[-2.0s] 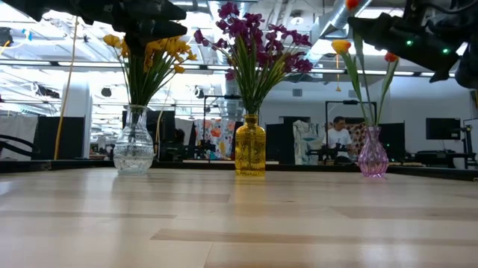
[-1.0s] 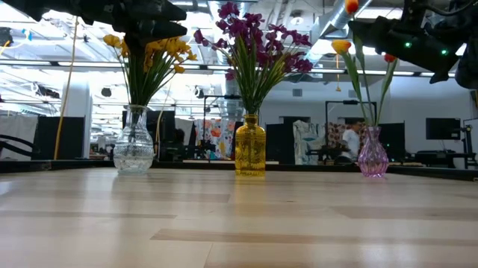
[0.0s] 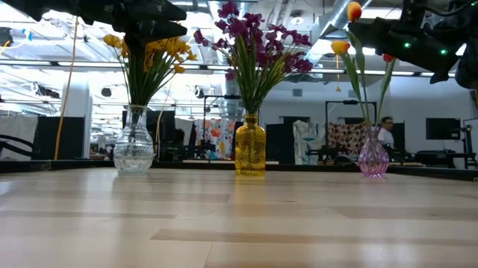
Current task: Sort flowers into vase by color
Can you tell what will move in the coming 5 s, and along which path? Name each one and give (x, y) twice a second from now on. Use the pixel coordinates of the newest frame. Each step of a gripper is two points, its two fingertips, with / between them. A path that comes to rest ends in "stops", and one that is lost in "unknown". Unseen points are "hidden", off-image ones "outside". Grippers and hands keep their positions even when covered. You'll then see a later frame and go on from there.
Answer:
orange tulip with green stem: (361, 62) (359, 67) (358, 72) (362, 78) (366, 83) stops
robot's left gripper: (186, 30)/(186, 17) (186, 30)/(186, 17) (186, 30)/(186, 17) (186, 30)/(186, 17) (186, 30)/(186, 17) (186, 30)/(186, 17) (186, 30)/(186, 17) (186, 30)/(186, 17) (186, 30)/(186, 17) (186, 30)/(186, 17) (185, 11)/outside
robot's right gripper: (348, 25)/(350, 26) (345, 30)/(349, 32) (339, 42)/(343, 43) (342, 42)/(347, 43) (339, 48)/(347, 48) (338, 55)/(349, 55) (340, 56)/(352, 55) (346, 61)/(360, 58) (354, 63)/(368, 58) (361, 50)/(374, 45) (364, 13)/(374, 15)

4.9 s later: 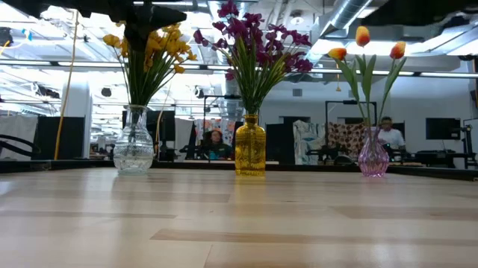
robot's left gripper: (186, 16)/outside outside (169, 3)/(169, 3) (185, 23)/(185, 23) (164, 32)/(164, 32) (157, 34)/(157, 34) (156, 38)/(156, 38) (145, 42)/(145, 42) (141, 32)/(141, 32) (130, 23)/(130, 23) (122, 21)/(122, 21)
robot's right gripper: (363, 21)/(373, 21) outside outside (348, 21)/(348, 22) (349, 56)/(349, 56) (352, 87)/(352, 87) (352, 87)/(352, 87) (353, 83)/(353, 83) (361, 76)/(361, 76) (368, 73)/(368, 73) (369, 73)/(369, 73)

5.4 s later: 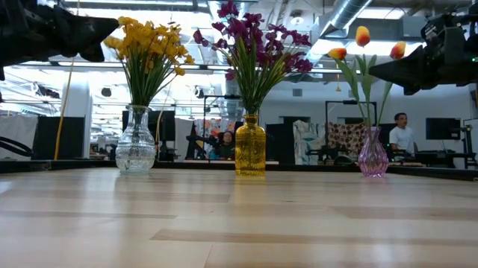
robot's left gripper: (117, 23)/(117, 23) (125, 49)/(125, 49) (126, 69)/(126, 69) stops
robot's right gripper: (369, 73)/(369, 73) (370, 77)/(370, 77) (370, 80)/(370, 81) (369, 86)/(369, 86) stops

